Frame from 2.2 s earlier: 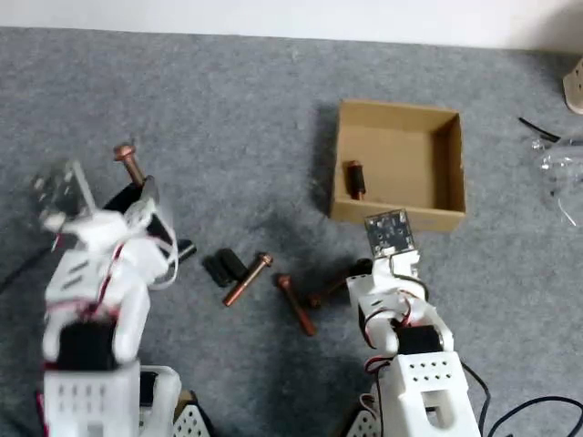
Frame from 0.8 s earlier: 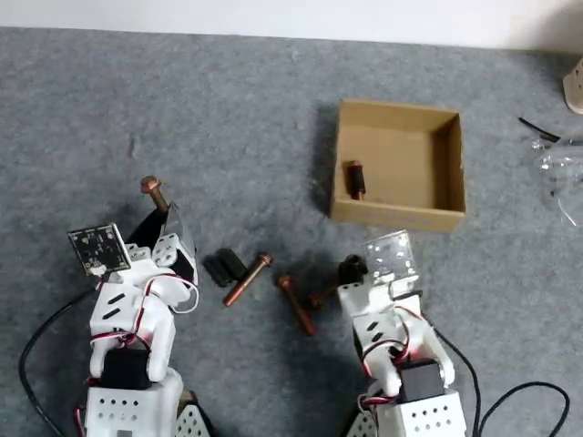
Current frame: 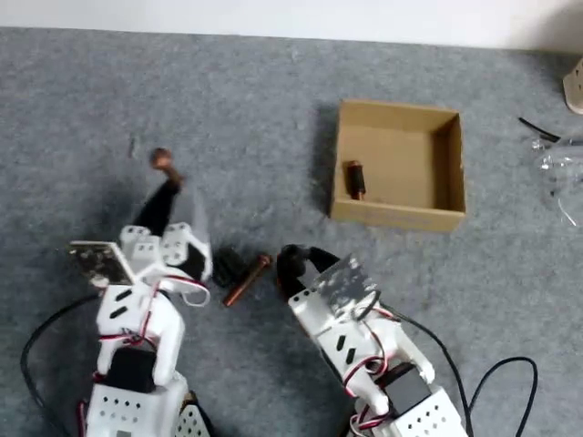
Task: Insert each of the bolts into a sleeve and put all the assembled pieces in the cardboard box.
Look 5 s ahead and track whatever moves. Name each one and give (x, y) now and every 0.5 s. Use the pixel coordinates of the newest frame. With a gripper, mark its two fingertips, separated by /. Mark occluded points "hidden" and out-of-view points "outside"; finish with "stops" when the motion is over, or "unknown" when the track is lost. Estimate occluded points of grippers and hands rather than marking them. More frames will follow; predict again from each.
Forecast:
copper bolt: (173, 176) (240, 193) (255, 201) (274, 212) (276, 215) (278, 218) (278, 217) (277, 212) (280, 213) (286, 217) (290, 221)
black sleeve: (292, 259) (278, 258) (283, 255) (293, 249) (297, 247) (302, 245) (304, 244) (303, 243) (303, 245) (303, 249) (303, 252)
left gripper: (174, 180)/(191, 180) (238, 196)/(251, 195) (253, 205)/(267, 205) (271, 215)/(285, 216) (273, 216)/(287, 218) (274, 217)/(289, 219) (274, 215)/(290, 217) (272, 209)/(290, 210) (274, 209)/(293, 210) (279, 213)/(299, 214) (283, 217)/(303, 218)
right gripper: (282, 253)/(303, 249) (265, 253)/(289, 243) (271, 251)/(294, 241) (281, 247)/(305, 238) (286, 245)/(310, 236) (290, 242)/(315, 234) (292, 241)/(317, 233) (291, 240)/(316, 233) (291, 242)/(316, 235) (291, 245)/(315, 238) (290, 248)/(314, 240)

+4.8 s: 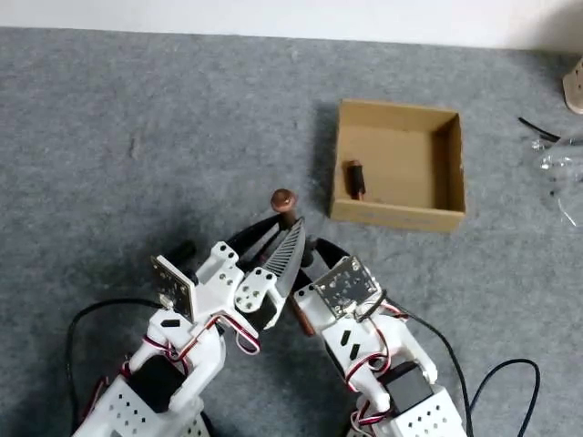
copper bolt: (290, 219) (291, 223) (291, 227) (288, 224) (285, 221) (284, 222) (294, 232) (293, 234) (291, 235) (283, 241) (257, 270)
black sleeve: (303, 251) (302, 253) (301, 255) (299, 254) (298, 254) (298, 252) (301, 249) (304, 246) (308, 241) (310, 237) (309, 235)
left gripper: (282, 215)/(302, 217) (284, 219)/(303, 221) (285, 223)/(304, 225) (282, 221)/(301, 223) (279, 219)/(297, 221) (278, 221)/(296, 222) (289, 233)/(307, 236) (288, 234)/(307, 237) (277, 232)/(313, 242) (257, 222)/(319, 240) (232, 206)/(293, 213)
right gripper: (291, 248)/(314, 239) (289, 249)/(313, 241) (288, 250)/(312, 242) (287, 250)/(311, 242) (286, 250)/(310, 242) (286, 248)/(310, 239) (289, 246)/(312, 237) (291, 244)/(315, 235) (293, 240)/(318, 232) (294, 235)/(322, 229) (294, 234)/(322, 229)

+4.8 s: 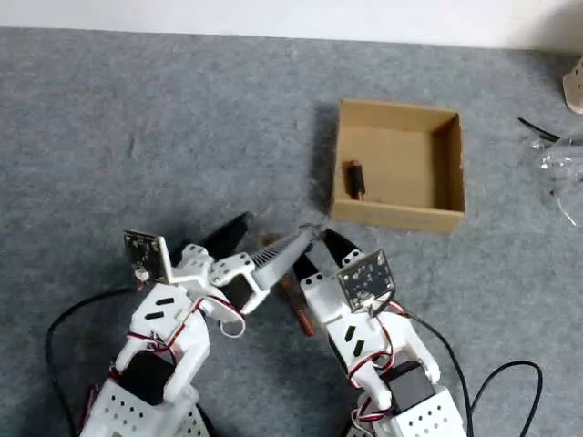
copper bolt: (273, 249) (232, 301) stops
black sleeve: (310, 235) (308, 235) (337, 225) (365, 223) stops
left gripper: (250, 213)/(314, 228) (207, 196)/(261, 190) (201, 200)/(261, 197) (220, 219)/(288, 228) (216, 238)/(283, 247) (212, 256)/(278, 266) (208, 275)/(272, 286) (210, 284)/(272, 294) (210, 284)/(238, 290) (217, 288)/(239, 291) (221, 290)/(240, 293)
right gripper: (294, 235)/(322, 229) (293, 233)/(322, 229) (322, 221)/(350, 218) (352, 217)/(380, 218) stops

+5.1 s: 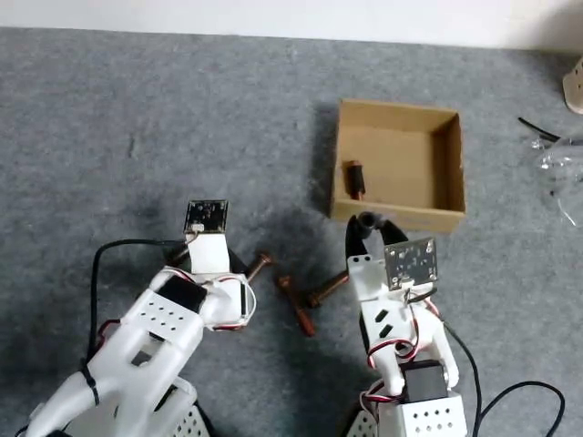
copper bolt: (232, 301) (232, 301) (232, 301) (230, 302) (226, 305) hidden hidden (191, 349) stops
copper bolt: (248, 280) (248, 280) (248, 280) (244, 277) (234, 272) (229, 274) (221, 281) hidden hidden hidden (180, 281)
black sleeve: (232, 264) (232, 264) (232, 264) (232, 264) hidden hidden hidden (199, 236) (199, 236) (199, 236) hidden
black sleeve: (180, 253) (180, 253) (180, 253) (180, 253) (180, 253) (180, 253) (176, 249) (168, 243) stops
left gripper: (221, 290)/(240, 293) (221, 290)/(240, 293) (221, 290)/(241, 293) (222, 287)/(242, 290) (224, 280)/(241, 283) (220, 275)/(234, 283) (200, 269)/(212, 282) (174, 267)/(185, 279) (171, 271)/(183, 284) (173, 272)/(187, 286) (174, 270)/(193, 286)

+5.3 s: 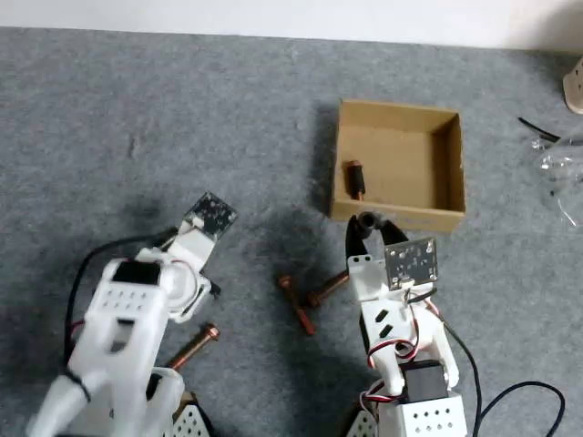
copper bolt: hidden hidden hidden (174, 277) (173, 280) (173, 280) (175, 280) (177, 269) (177, 239) (177, 210) (192, 191)
black sleeve: (367, 224) (367, 224) (367, 224) (367, 224) (367, 224) (367, 224) (367, 224) (367, 224) (367, 224) (367, 224) (355, 230)
black sleeve: (205, 287) (206, 279) (207, 269) (207, 271) (207, 271) (208, 268) stops
left gripper: (173, 268)/(197, 287) (171, 266)/(201, 285) (158, 258)/(189, 273) (159, 261)/(191, 275) (164, 260)/(192, 273) (170, 260)/(191, 270) (175, 260)/(191, 268) (177, 250)/(191, 257) (174, 225)/(190, 229) (171, 199)/(188, 202) (181, 184)/(197, 180)
right gripper: (353, 218)/(381, 218) (353, 218)/(381, 218) (353, 218)/(381, 218) (353, 218)/(381, 218) (353, 218)/(381, 218) (353, 218)/(381, 218) (353, 218)/(381, 218) (353, 218)/(381, 218) (353, 218)/(381, 218) (353, 218)/(381, 218) (341, 224)/(369, 224)

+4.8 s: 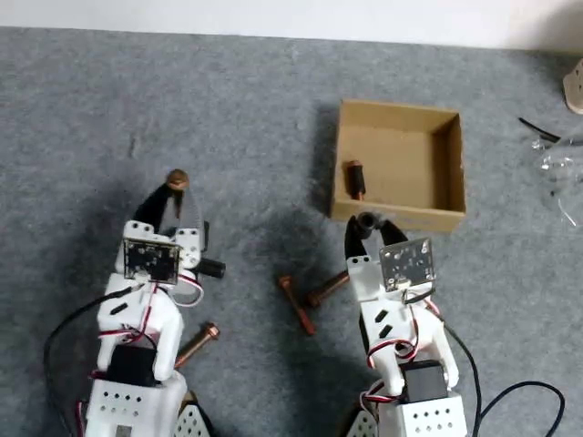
copper bolt: (178, 192) (214, 188) (260, 194) (280, 213) (289, 222) (291, 224) (293, 232) (298, 240) (304, 242) (311, 241) (336, 228)
black sleeve: (367, 224) (337, 239) (312, 241) (307, 241) (305, 242) (304, 243) (302, 245) (302, 246) (306, 243) (312, 242) (336, 230)
left gripper: (169, 184)/(187, 186) (198, 183)/(212, 172) (242, 187)/(261, 178) (262, 202)/(283, 197) (272, 209)/(294, 205) (272, 210)/(295, 207) (277, 219)/(299, 220) (277, 228)/(307, 237) (264, 227)/(318, 248) (235, 219)/(299, 235) (204, 204)/(234, 209)
right gripper: (353, 218)/(381, 218) (323, 234)/(351, 231) (298, 239)/(324, 232) (294, 239)/(320, 231) (292, 240)/(317, 231) (290, 240)/(316, 232) (289, 242)/(313, 234) (289, 243)/(314, 234) (293, 239)/(319, 231) (298, 235)/(325, 228) (323, 221)/(351, 219)

